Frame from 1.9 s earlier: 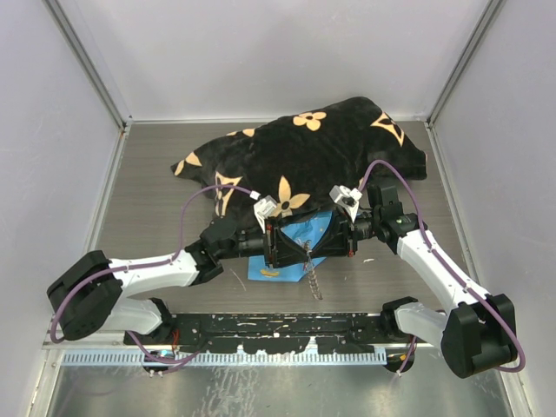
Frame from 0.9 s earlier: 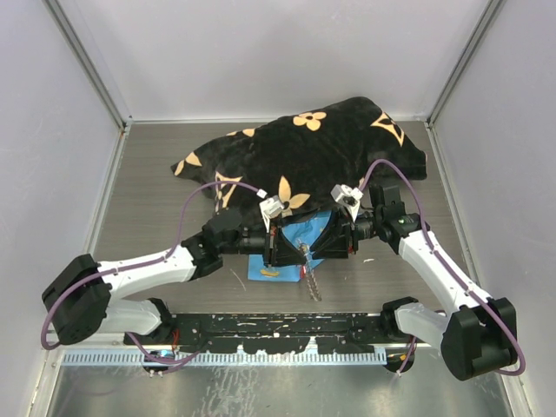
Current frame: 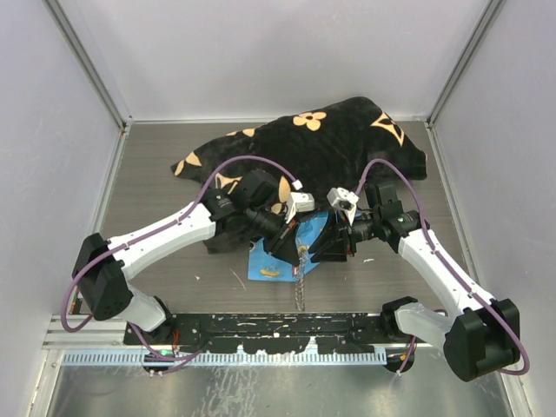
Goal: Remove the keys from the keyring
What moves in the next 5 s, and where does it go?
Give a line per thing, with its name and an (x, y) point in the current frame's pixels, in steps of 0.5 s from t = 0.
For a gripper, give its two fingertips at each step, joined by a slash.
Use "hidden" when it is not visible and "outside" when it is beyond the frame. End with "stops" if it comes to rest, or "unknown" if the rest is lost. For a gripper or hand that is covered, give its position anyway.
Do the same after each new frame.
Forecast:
large metal keyring: (301, 278) (300, 278) (301, 279) (305, 277) (305, 274) (305, 273) (304, 272) (306, 271) (307, 271) stops
key with red tag: (296, 267) (297, 266) (298, 266) (298, 266) (299, 260) (301, 256) (303, 255) stops
robot's left gripper: (299, 263)/(299, 263) (299, 263)/(299, 263) (300, 261)/(300, 262) (301, 261)/(301, 261) (292, 247)/(296, 257) (282, 242)/(287, 253) (289, 236)/(292, 247) (296, 243)/(300, 259) (297, 246)/(300, 256) (302, 249)/(304, 256) (304, 252)/(305, 255)

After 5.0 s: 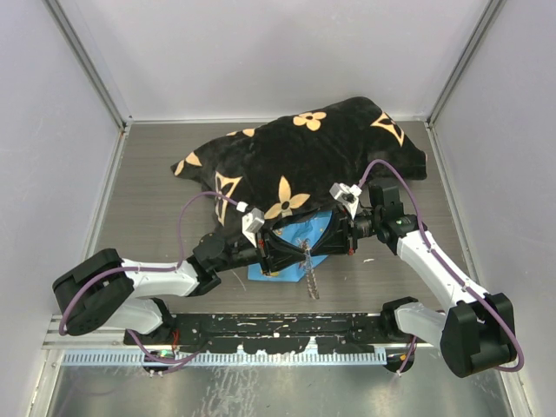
large metal keyring: (310, 271) (309, 271) (309, 270) (309, 271) (310, 267) (310, 267) (309, 268) (309, 269) (310, 267) (315, 259) (318, 260)
key with red tag: (303, 253) (303, 252) (303, 251) (301, 251) (255, 232) (201, 209) (175, 218) (180, 227) hidden hidden (181, 228)
key with yellow tag: hidden hidden (302, 249) (302, 249) (302, 250) (304, 251) (305, 251) (305, 251) (306, 250) (311, 247) (316, 246)
robot's left gripper: (304, 252)/(305, 255) (305, 254)/(305, 255) (304, 257)/(305, 258) (304, 258)/(304, 258) (259, 224)/(259, 224) (202, 201)/(202, 201) (172, 212)/(172, 211) (161, 231)/(166, 219) (188, 215)/(194, 206) (242, 227)/(250, 230) (253, 230)/(262, 237)
robot's right gripper: (310, 252)/(310, 252) (310, 252)/(310, 252) (310, 252)/(310, 252) (310, 252)/(310, 252) (312, 248)/(312, 248) (313, 249)/(313, 249) (314, 249)/(314, 249) (314, 250)/(314, 250) (317, 247)/(317, 247) (319, 231)/(319, 231) (324, 237)/(324, 237)

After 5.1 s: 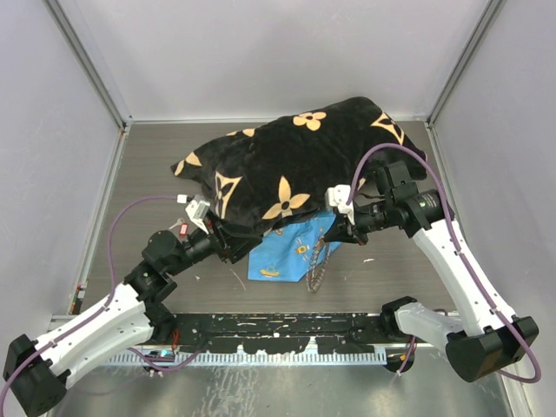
large metal keyring: (318, 265) (312, 273) (308, 275) (305, 276) (303, 277) (310, 278) (317, 279) (317, 280) (319, 280) (323, 272) (318, 268)
key with yellow tag: (316, 248) (311, 252) (307, 254) (304, 253) (301, 253) hidden hidden hidden hidden (302, 277) (299, 275)
robot's left gripper: (253, 229)/(261, 238) (272, 239)/(280, 258) (281, 237)/(286, 263) (292, 243)/(297, 270) (296, 243)/(300, 272) (308, 249)/(307, 279) (314, 250)/(313, 276) (313, 255)/(313, 273) (312, 262)/(312, 273) (313, 268)/(313, 270) (309, 265)/(310, 266)
robot's right gripper: (324, 238)/(324, 238) (320, 250)/(320, 250) (313, 260)/(313, 260) (310, 261)/(310, 261) (309, 264)/(309, 264) (308, 266)/(308, 266) (310, 270)/(310, 270) (310, 267)/(310, 267) (312, 267)/(312, 267) (313, 265)/(313, 265) (318, 259)/(315, 248)

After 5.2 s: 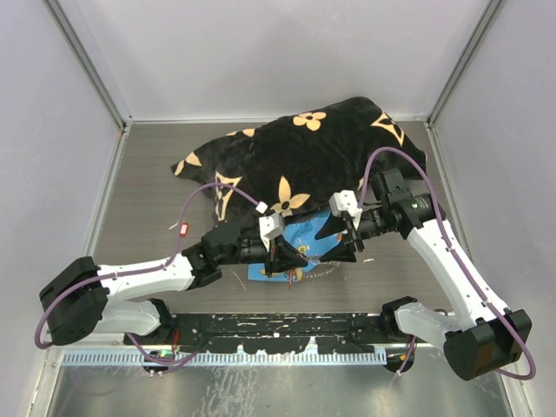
large metal keyring: (316, 267) (307, 252) (308, 234) (311, 234) (312, 234) (314, 235) (316, 236) (309, 243) (300, 252) (290, 261) (298, 267)
key with yellow tag: (298, 274) (295, 258) (300, 239) (305, 236) (305, 234) (306, 231) (307, 228) (309, 232) (311, 238) (312, 243) (314, 248)
robot's left gripper: (306, 259)/(307, 260) (297, 240)/(298, 241) (300, 222)/(301, 222) (300, 221)/(301, 221) (301, 221)/(302, 220) (301, 220)/(302, 219) (300, 220)/(300, 219) (300, 220)/(301, 219) (296, 224)/(304, 215) (279, 232)/(295, 231) (273, 234)/(288, 258)
robot's right gripper: (320, 259)/(315, 238) (321, 252)/(318, 228) (317, 252)/(315, 233) (314, 243)/(314, 223) (311, 247)/(311, 227) (310, 243)/(310, 226) (309, 233)/(309, 227) (310, 232)/(310, 231) (312, 236)/(312, 235) (315, 243)/(315, 242) (319, 251)/(319, 250)

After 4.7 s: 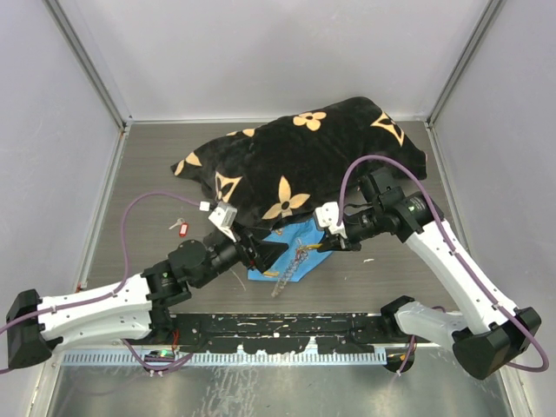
large metal keyring: (289, 270) (307, 264) (324, 264) (321, 263) (313, 264) (307, 272) (302, 277) (302, 274) (302, 270) (300, 261) (294, 255)
key with yellow tag: (312, 247) (316, 249) (316, 249) (318, 250) (318, 250) (319, 250) (319, 249) (316, 248) (313, 246) (314, 236) (315, 228)
robot's left gripper: (271, 231)/(287, 244) (284, 241)/(297, 266) (301, 238)/(312, 261) (310, 237)/(318, 253) (313, 242)/(319, 256) (319, 248)/(321, 255) (319, 250)/(320, 251) (318, 245)/(318, 246) (309, 245)/(309, 246) (309, 232)/(309, 232) (310, 228)/(311, 228)
robot's right gripper: (318, 249)/(317, 248) (320, 252)/(319, 251) (320, 252)/(320, 251) (321, 253)/(321, 252) (321, 253)/(321, 252) (321, 253)/(320, 252) (321, 254)/(321, 253) (321, 253)/(320, 250) (322, 258)/(317, 233) stops

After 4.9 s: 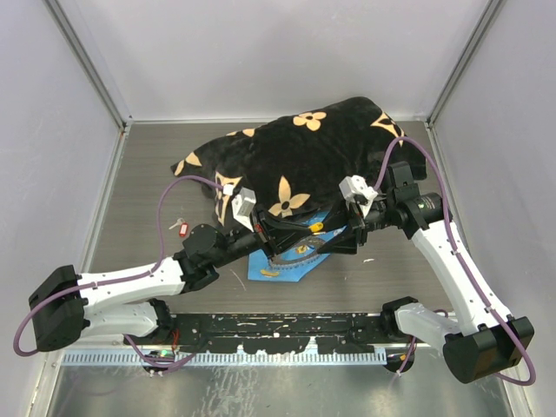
large metal keyring: (297, 253) (295, 258) (298, 260) (305, 261) (306, 265) (307, 269) (311, 274) (317, 277) (316, 276) stops
key with yellow tag: (315, 228) (316, 229) (317, 232) (318, 235) (318, 238) (320, 242) (322, 250) (325, 254) (323, 252) stops
robot's left gripper: (310, 228)/(311, 228) (311, 230)/(311, 230) (312, 232)/(313, 233) (305, 230)/(308, 236) (290, 238)/(297, 253) (294, 246)/(298, 260) (300, 248)/(303, 260) (293, 252)/(296, 264) (304, 240)/(309, 259) (317, 243)/(322, 263) (320, 245)/(324, 260)
robot's right gripper: (317, 250)/(312, 233) (318, 244)/(314, 232) (316, 238)/(315, 235) (316, 235)/(316, 235) (321, 241)/(321, 240) (322, 244)/(322, 243) (324, 249)/(324, 249) stops

